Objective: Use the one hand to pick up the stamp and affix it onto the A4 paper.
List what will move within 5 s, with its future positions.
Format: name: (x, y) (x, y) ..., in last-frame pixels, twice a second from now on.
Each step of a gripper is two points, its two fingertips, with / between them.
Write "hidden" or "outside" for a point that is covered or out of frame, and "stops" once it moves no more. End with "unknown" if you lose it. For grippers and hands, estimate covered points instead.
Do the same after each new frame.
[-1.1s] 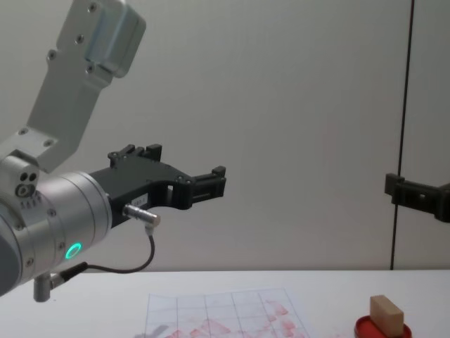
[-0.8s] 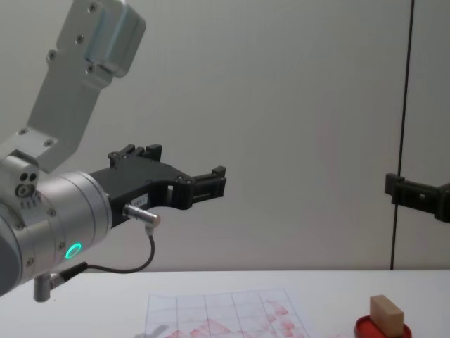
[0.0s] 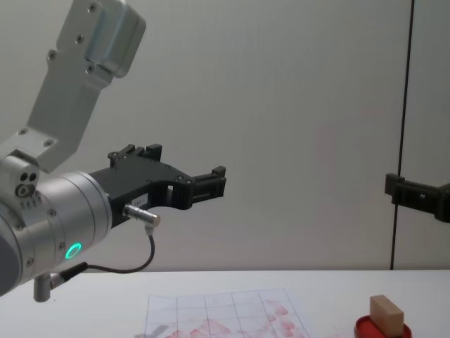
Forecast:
wooden block stamp: (387, 315) (387, 315) (387, 315) (386, 315) (385, 315) (385, 315) (385, 315) (386, 315) (379, 312) (341, 300) (302, 288)
right gripper: (390, 184)/(449, 171) (391, 205)/(449, 192) (375, 249)/(437, 238) (375, 271)/(424, 261) (375, 293)/(410, 285) (375, 315)/(397, 308) (376, 315)/(396, 309) (378, 314)/(395, 309) (371, 311)/(387, 307) (334, 300)/(350, 295) (296, 288)/(314, 282)

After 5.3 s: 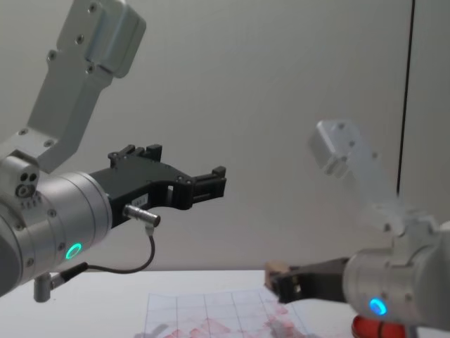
wooden block stamp: (279, 280) (258, 305) (249, 315) (249, 313) (254, 284) (290, 234) (347, 234) (374, 269) (379, 304) (380, 315) (380, 315)
right gripper: (274, 282)/(292, 275) (252, 309)/(270, 300) (243, 319)/(261, 310) (242, 317)/(261, 309) (249, 287)/(266, 280) (285, 235)/(301, 229) (341, 234)/(357, 229) (369, 270)/(385, 265) (370, 302)/(391, 296) (360, 300)/(401, 291) (362, 264)/(421, 252)

